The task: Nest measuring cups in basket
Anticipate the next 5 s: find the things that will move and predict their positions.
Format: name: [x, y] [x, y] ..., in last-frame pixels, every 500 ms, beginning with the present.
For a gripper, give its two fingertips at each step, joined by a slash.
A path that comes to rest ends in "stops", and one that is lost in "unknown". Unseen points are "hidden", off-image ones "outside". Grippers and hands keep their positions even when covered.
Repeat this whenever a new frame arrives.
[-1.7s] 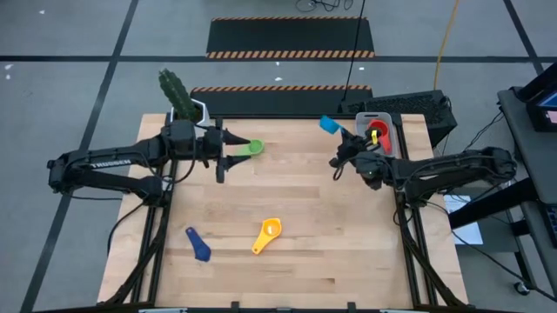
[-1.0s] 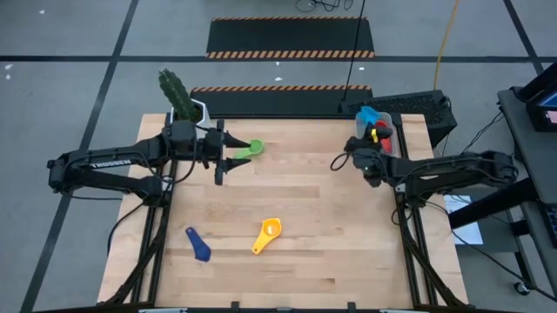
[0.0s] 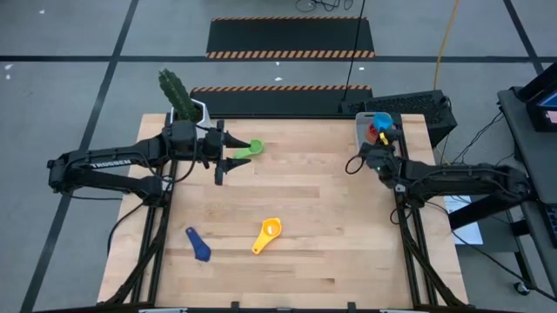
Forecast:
robot's left gripper: [251, 147]/[251, 160] [251, 147]/[251, 160] [251, 146]/[251, 160] [251, 146]/[251, 160] [251, 146]/[251, 160] [252, 147]/[251, 161] [251, 141]/[251, 155] [250, 133]/[250, 147] [250, 139]/[249, 153] stops
robot's right gripper: [381, 128]/[381, 128] [380, 128]/[380, 127] [380, 128]/[381, 126] [379, 129]/[382, 124] [380, 128]/[383, 123] [377, 128]/[383, 122] [368, 124]/[378, 119] [331, 124]/[335, 122] [330, 134]/[333, 132] [355, 135]/[355, 135] [360, 140]/[360, 140]

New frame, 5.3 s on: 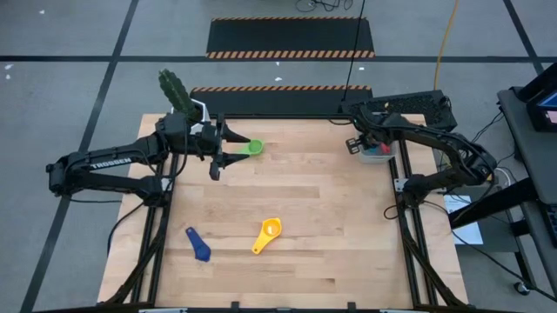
robot's left gripper: [251, 142]/[250, 156] [251, 141]/[250, 156] [251, 141]/[250, 156] [251, 142]/[250, 156] [251, 143]/[250, 158] [253, 155]/[252, 170] [249, 161]/[250, 176] [247, 185]/[244, 199] [249, 218]/[245, 226] [262, 222]/[254, 229] [266, 223]/[260, 227]
robot's right gripper: [366, 142]/[366, 142] [375, 142]/[375, 142] [379, 144]/[379, 144] [376, 143]/[376, 143] [343, 142]/[343, 142] [325, 157]/[325, 157] [315, 154]/[315, 154] [314, 155]/[314, 155] [312, 164]/[312, 164] [312, 170]/[312, 170] [312, 174]/[312, 174]

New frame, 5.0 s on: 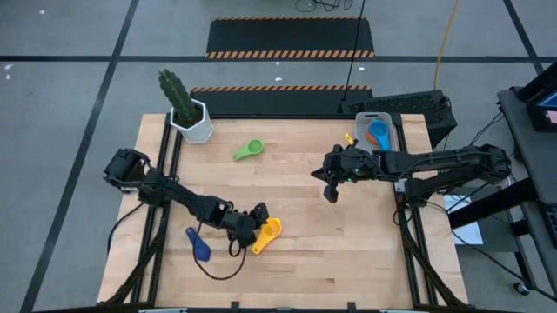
yellow measuring cup: [268, 233] [271, 211] [274, 190] [275, 162] [279, 151] [281, 155] [282, 158] [283, 159] [283, 160] [285, 167] [288, 165]
robot's left gripper: [266, 223]/[260, 227] [266, 228]/[264, 230] [274, 203]/[274, 203] [272, 168]/[272, 169] [278, 150]/[277, 150] [276, 164]/[276, 165] [279, 168]/[279, 169] [278, 168]/[278, 169] [278, 169]/[278, 169] [280, 176]/[280, 177] [282, 174]/[282, 175]
robot's right gripper: [312, 174]/[312, 174] [312, 174]/[312, 174] [311, 169]/[311, 169] [311, 165]/[311, 165] [315, 156]/[315, 156] [313, 164]/[313, 162] [308, 164]/[310, 158] [306, 164]/[306, 159] [306, 164]/[306, 158] [295, 171]/[294, 166] [297, 170]/[296, 168]

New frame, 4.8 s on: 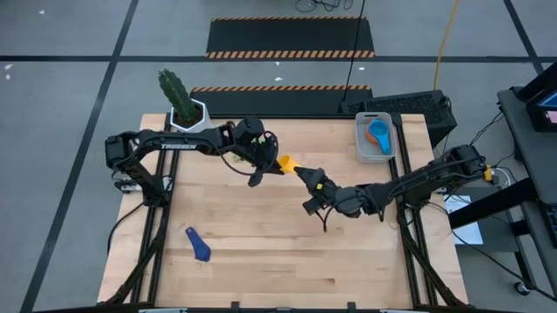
yellow measuring cup: [288, 165] [288, 165] [288, 163] [300, 154] [330, 139] [357, 126] [373, 123] [380, 124] [380, 126] stops
robot's left gripper: [283, 174]/[283, 175] [282, 175]/[282, 175] [283, 166]/[282, 170] [277, 148]/[277, 158] [272, 144]/[272, 155] stops
robot's right gripper: [296, 171]/[295, 168] [297, 169]/[297, 168] [299, 168]/[299, 168] [310, 159]/[310, 159] [336, 144]/[336, 144] [369, 136]/[369, 136] [380, 131]/[380, 131] [385, 128]/[385, 127] [385, 129]/[385, 129] [382, 130]/[386, 125] [382, 129]/[387, 124]

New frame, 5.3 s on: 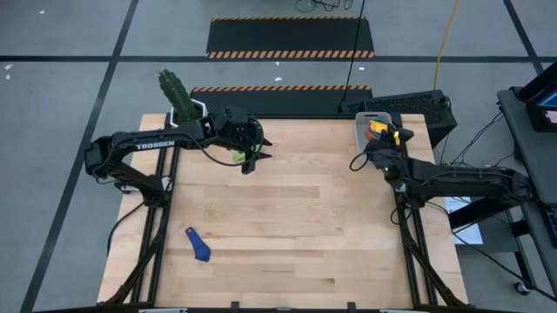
robot's left gripper: [271, 146]/[271, 157] [272, 145]/[272, 156] [277, 138]/[277, 150] stops
robot's right gripper: [384, 128]/[389, 123] [387, 126]/[393, 121] [370, 117]/[372, 116] [329, 114]/[329, 114] [357, 119]/[357, 119] [367, 129]/[367, 129] [367, 123]/[367, 123] [371, 124]/[371, 124] [375, 124]/[375, 124] [378, 131]/[378, 131] [377, 129]/[377, 129]

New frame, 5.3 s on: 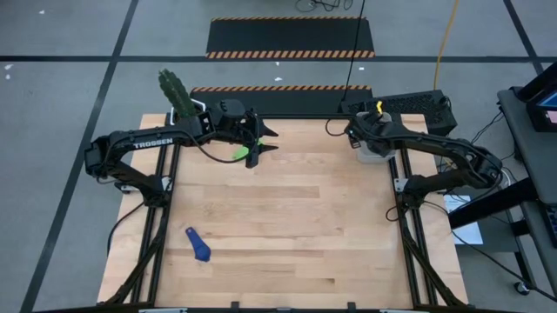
robot's right gripper: [375, 128]/[375, 128] [370, 135]/[376, 128] [378, 137]/[384, 127] [383, 135]/[385, 130] [385, 129]/[385, 129] [390, 124]/[390, 123] [387, 125]/[387, 125] [388, 125]/[389, 124] [384, 137]/[387, 130] stops

